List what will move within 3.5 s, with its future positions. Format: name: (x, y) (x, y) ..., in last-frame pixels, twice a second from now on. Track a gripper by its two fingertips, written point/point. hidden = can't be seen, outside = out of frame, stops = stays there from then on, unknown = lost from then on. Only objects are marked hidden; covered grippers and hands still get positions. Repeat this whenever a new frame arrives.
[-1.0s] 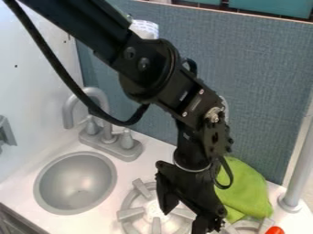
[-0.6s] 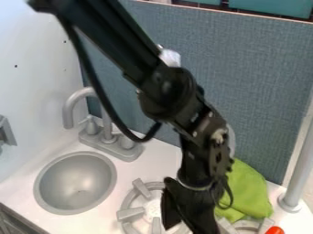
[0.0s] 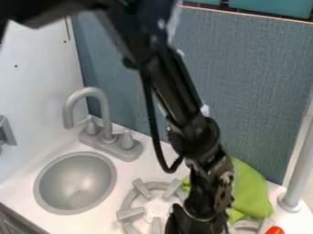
gray and white plush toy: hidden hidden hidden (144, 232) (145, 227) (146, 219) (147, 212) (148, 215)
black robot gripper: outside outside outside (148, 232)/(165, 232) (147, 225)/(164, 229) (147, 216)/(163, 224) (146, 206)/(162, 219) (146, 207)/(171, 223)

